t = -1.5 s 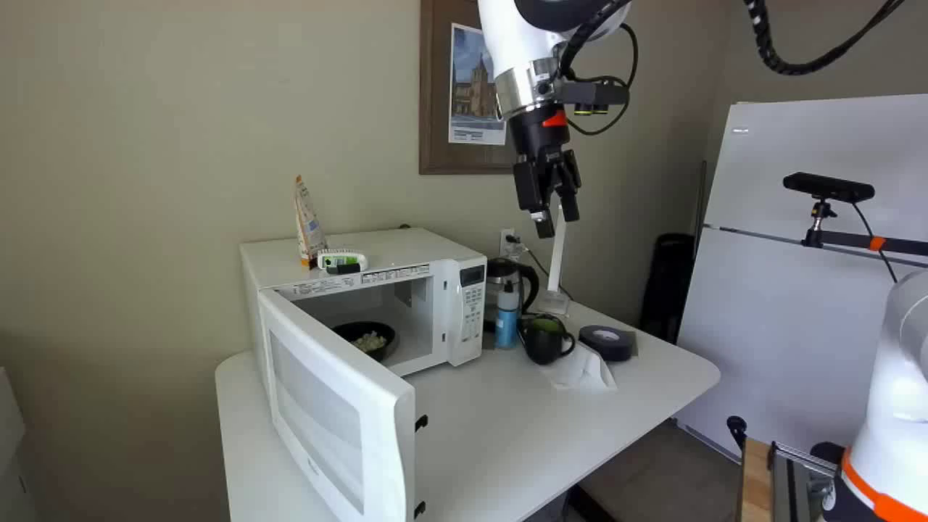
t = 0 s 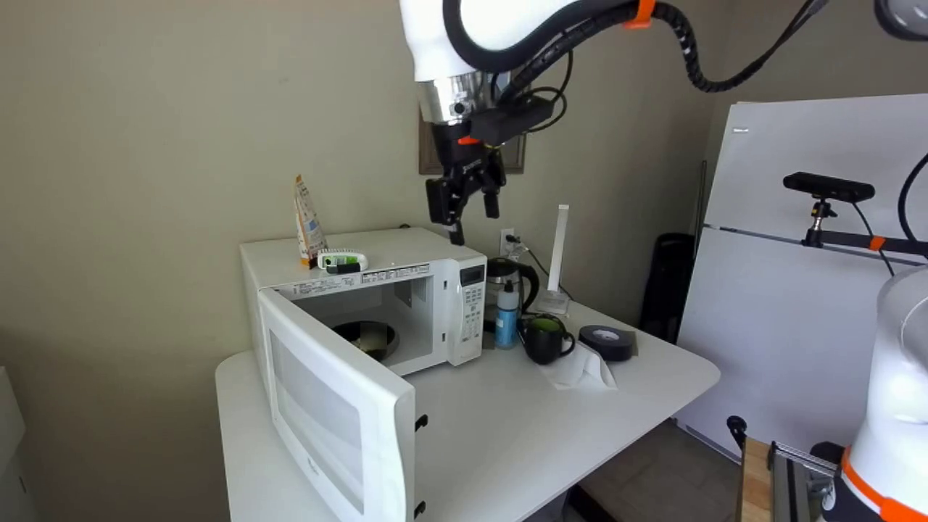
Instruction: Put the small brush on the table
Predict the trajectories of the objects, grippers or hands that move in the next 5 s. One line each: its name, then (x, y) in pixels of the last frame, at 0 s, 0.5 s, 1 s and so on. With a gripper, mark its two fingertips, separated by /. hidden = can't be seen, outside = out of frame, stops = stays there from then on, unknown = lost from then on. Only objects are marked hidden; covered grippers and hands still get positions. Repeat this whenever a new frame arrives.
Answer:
small white and green scrub brush: (342, 262) (342, 262) (342, 262) (342, 262) (342, 262) (342, 262) (342, 262) (342, 262) (342, 262) (368, 241) (394, 219)
gripper: (492, 218)/(460, 243) (415, 220)/(385, 254) (402, 230)/(377, 265) (388, 220)/(367, 257) (367, 227)/(356, 265) (359, 229)/(349, 267) (341, 242)/(341, 280) (342, 261)/(345, 284) (339, 269)/(340, 277) (348, 243)/(350, 251) (390, 216)/(391, 221)

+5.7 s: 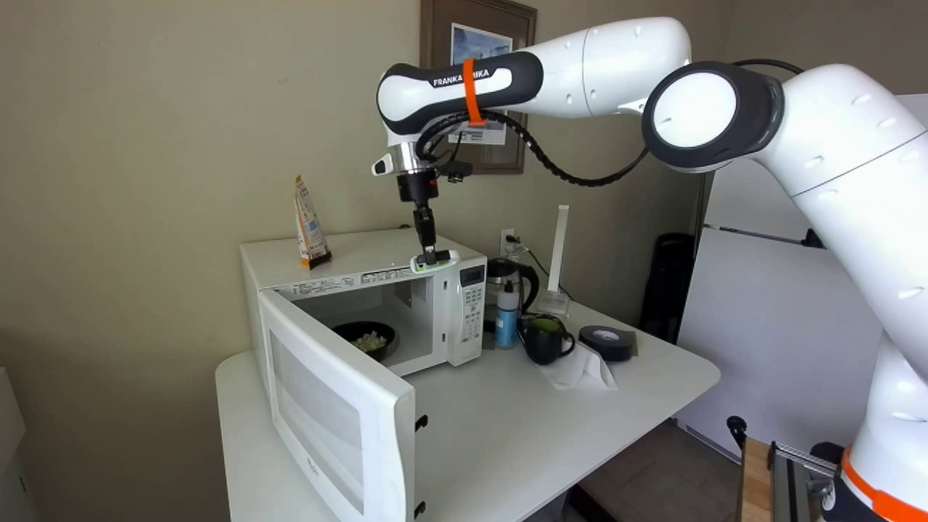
small white and green scrub brush: (435, 261) (487, 303) (525, 342) (536, 354) (537, 363) (542, 382) (548, 398) (560, 395) (570, 392) stops
gripper: (432, 262)/(433, 264) (484, 303)/(485, 303) (524, 344)/(524, 345) (530, 351)/(529, 352) (536, 361)/(536, 360) (550, 394)/(549, 391) (542, 394)/(541, 391) (555, 390)/(554, 387) (568, 387)/(565, 383) stops

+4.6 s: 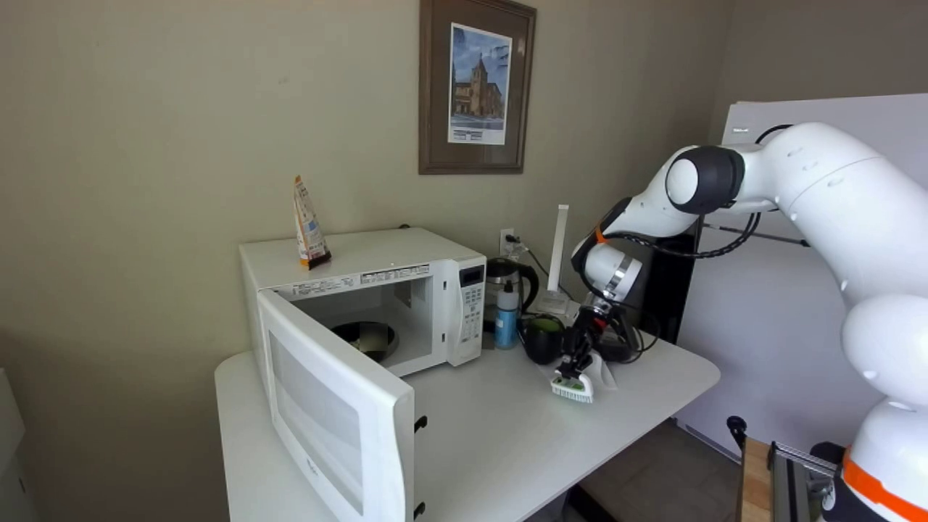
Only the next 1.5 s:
gripper: (568, 379)/(565, 375) (568, 383)/(564, 376) (580, 351)/(569, 334) (588, 308)/(573, 296)

